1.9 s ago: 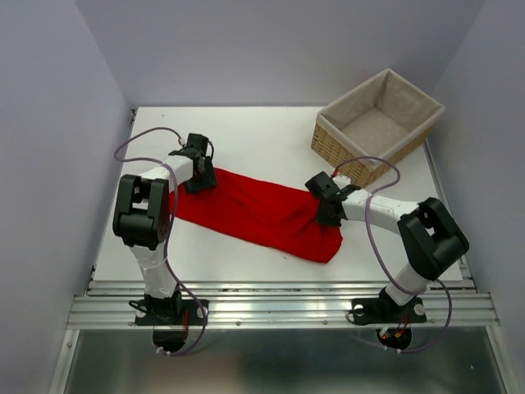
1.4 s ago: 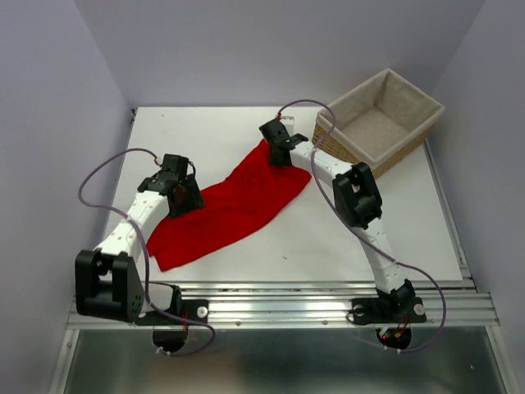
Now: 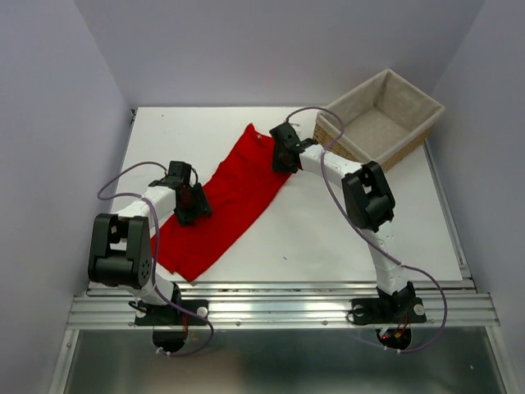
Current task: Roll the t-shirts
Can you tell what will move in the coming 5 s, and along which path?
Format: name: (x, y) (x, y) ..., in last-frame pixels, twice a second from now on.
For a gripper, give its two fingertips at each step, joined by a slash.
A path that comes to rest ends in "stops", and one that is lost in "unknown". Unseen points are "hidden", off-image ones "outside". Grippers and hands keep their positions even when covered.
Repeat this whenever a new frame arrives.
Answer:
red t-shirt: (222, 204) (227, 198) (227, 197) (227, 197) (227, 197) (227, 197) (227, 197) (227, 197) (227, 197) (231, 192) (236, 185)
robot's left gripper: (196, 223)/(211, 216) (196, 168)/(209, 162) (219, 154)/(227, 150) (229, 154)/(235, 150) (232, 152)/(237, 149) (233, 152)/(233, 152) (226, 153)/(226, 153) (222, 160)/(222, 159) (204, 160)/(222, 152) (191, 209)/(191, 209) (188, 202)/(188, 202)
robot's right gripper: (276, 168)/(285, 169) (266, 153)/(280, 152) (291, 174)/(308, 176) (316, 198)/(335, 201) (320, 203)/(339, 207) (322, 204)/(341, 209) (322, 204)/(341, 209) (323, 207)/(342, 211) (301, 213)/(319, 216) (249, 203)/(252, 203) (261, 178)/(263, 178)

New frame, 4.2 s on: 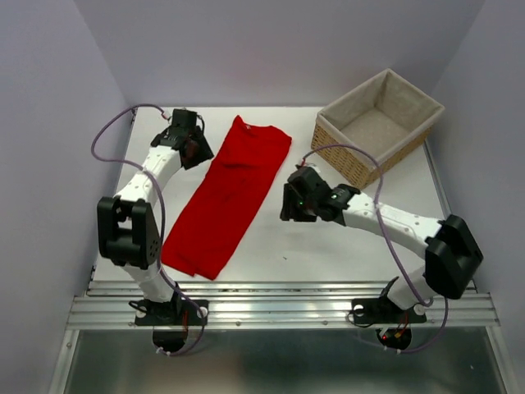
red t-shirt: (227, 197) (233, 190) (238, 182) (243, 180) (247, 184) (251, 187) stops
robot's left gripper: (197, 164)/(209, 158) (190, 209)/(190, 209) (191, 202)/(191, 202) (199, 204)/(199, 204) (201, 205)/(201, 205) (204, 210)/(204, 210) stops
robot's right gripper: (281, 215)/(294, 215) (251, 203)/(254, 203) (264, 167)/(268, 168) (263, 187)/(269, 187) (248, 246)/(254, 245) (277, 251)/(284, 251) (241, 241)/(254, 236) (246, 249)/(254, 245) (244, 247)/(251, 244) (247, 248)/(247, 248) (250, 254)/(250, 254)

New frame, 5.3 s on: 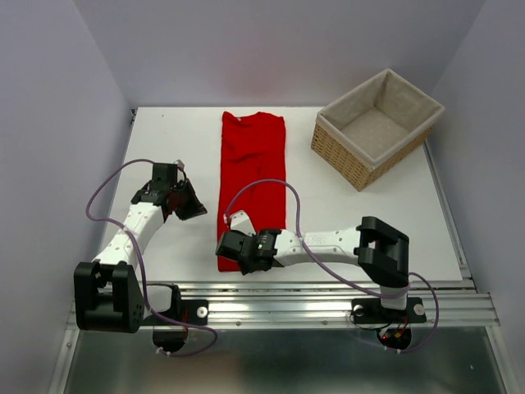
red t-shirt: (252, 191) (252, 191) (252, 191) (253, 189) (254, 185) (255, 181) stops
robot's left gripper: (206, 211)/(206, 211) (208, 210)/(208, 210) (224, 209)/(224, 209) (230, 201)/(230, 201) (227, 181)/(227, 181) (215, 234)/(225, 227) (223, 244)/(230, 240) (226, 250)/(231, 247) (220, 245)/(227, 240) (227, 249)/(228, 249) (229, 249)/(229, 249)
robot's right gripper: (245, 263)/(255, 258) (261, 240)/(277, 237) (284, 215)/(284, 215) (280, 197)/(280, 197) (289, 195)/(302, 196) (283, 233)/(297, 235) (279, 237)/(288, 240) (285, 241)/(288, 242) (288, 241)/(288, 241) (289, 242)/(289, 242) (290, 239)/(295, 240)

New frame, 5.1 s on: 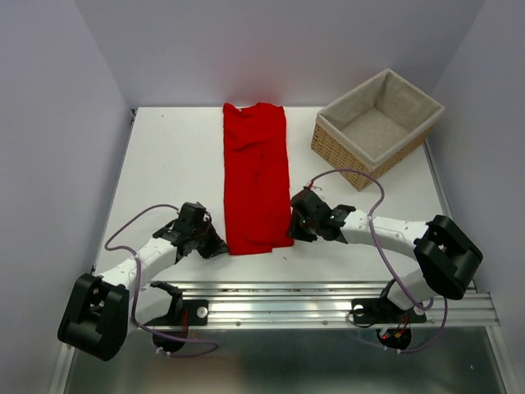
robot's right gripper: (286, 234)/(292, 235) (281, 236)/(287, 236) (290, 236)/(290, 236) (283, 235)/(289, 235) (283, 239)/(283, 239) (286, 239)/(287, 239) (289, 239)/(289, 239) (294, 238)/(294, 238) (301, 242)/(301, 242) (296, 246)/(307, 247) (298, 245)/(303, 247)

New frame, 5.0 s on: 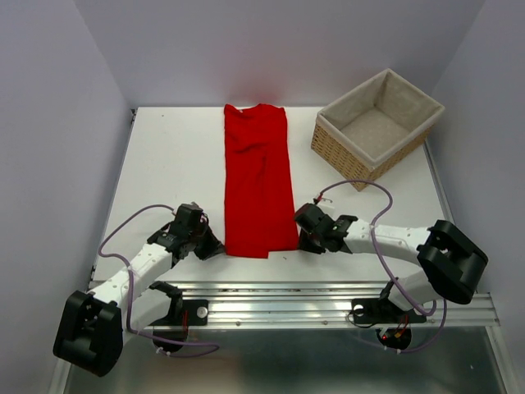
red t-shirt: (258, 182) (258, 182) (258, 177) (258, 171) (258, 168) (258, 167) (258, 167) (258, 167) (258, 168) (263, 171) (263, 172)
robot's left gripper: (225, 249)/(225, 249) (225, 245)/(225, 245) (228, 231)/(228, 231) (230, 215)/(230, 215) (227, 214)/(227, 214) (225, 213)/(225, 213) (215, 196)/(225, 188) (231, 207)/(231, 207) (236, 218)/(236, 218) (228, 217)/(228, 217) (228, 207)/(228, 207)
robot's right gripper: (298, 245)/(303, 247) (298, 244)/(298, 244) (295, 231)/(295, 231) (294, 215)/(294, 215) (294, 211)/(294, 211) (292, 207)/(292, 207) (287, 196)/(301, 199) (280, 207)/(280, 207) (280, 213)/(280, 213) (288, 215)/(288, 215) (293, 211)/(293, 211)

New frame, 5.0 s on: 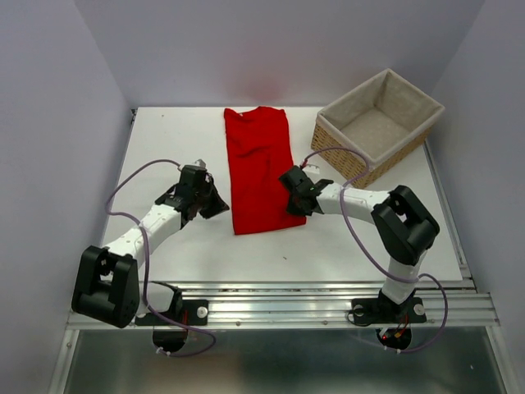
red t-shirt: (263, 172) (263, 172) (263, 172) (263, 172) (264, 175) (264, 180) (264, 183) (264, 179) (264, 177) stops
robot's left gripper: (228, 207)/(228, 207) (224, 223)/(237, 216) (229, 235)/(236, 229) (234, 234)/(236, 232) (234, 233)/(234, 233) (228, 238)/(228, 238) (226, 242)/(226, 242) (228, 230)/(228, 230) (228, 218)/(228, 218) (230, 207)/(230, 207) (229, 204)/(231, 203)
robot's right gripper: (293, 211)/(293, 211) (297, 192)/(309, 196) (298, 218)/(310, 225) (300, 222)/(304, 224) (302, 225)/(302, 225) (302, 237)/(302, 237) (304, 238)/(304, 238) (302, 226)/(302, 226) (299, 216)/(299, 216) (298, 209)/(298, 209) (298, 205)/(299, 205)

